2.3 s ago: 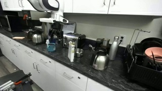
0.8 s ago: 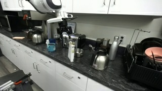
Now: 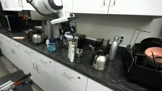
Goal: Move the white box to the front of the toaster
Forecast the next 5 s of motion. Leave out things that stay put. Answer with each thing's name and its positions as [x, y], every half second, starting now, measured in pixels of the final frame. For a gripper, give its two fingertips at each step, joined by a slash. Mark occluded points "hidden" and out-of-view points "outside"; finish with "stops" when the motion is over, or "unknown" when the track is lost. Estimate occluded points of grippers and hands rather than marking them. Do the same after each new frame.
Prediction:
white box: [71, 52] [71, 52] [71, 52] [71, 52] [71, 52] [71, 52] [71, 52] [71, 50] [68, 47] [65, 44] [64, 44]
gripper: [74, 38]/[65, 39] [76, 40]/[67, 42] [76, 40]/[67, 42] [75, 42]/[66, 43] [75, 44]/[66, 45] [74, 48]/[67, 49] [73, 49]/[70, 49] [72, 48]/[71, 48] [69, 44]/[68, 44] [67, 41]/[66, 41] [66, 41]/[65, 41]

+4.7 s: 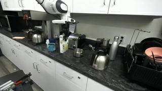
white box: [64, 44] [64, 44] [63, 42] [62, 41] [62, 41] [62, 42] [63, 42] [64, 42] [65, 42] stops
gripper: [66, 41]/[65, 41] [66, 41]/[65, 41] [65, 40]/[64, 40] [63, 39]/[63, 39] [63, 39]/[63, 39] [63, 39]/[63, 39] [63, 41]/[64, 41] [65, 40]/[65, 40] [66, 41]/[66, 41] [65, 41]/[66, 40] [65, 40]/[67, 38]

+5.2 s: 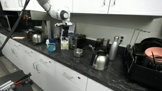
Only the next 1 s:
gripper: [65, 39]/[67, 37] [67, 33]/[68, 31] [66, 32]/[68, 29]

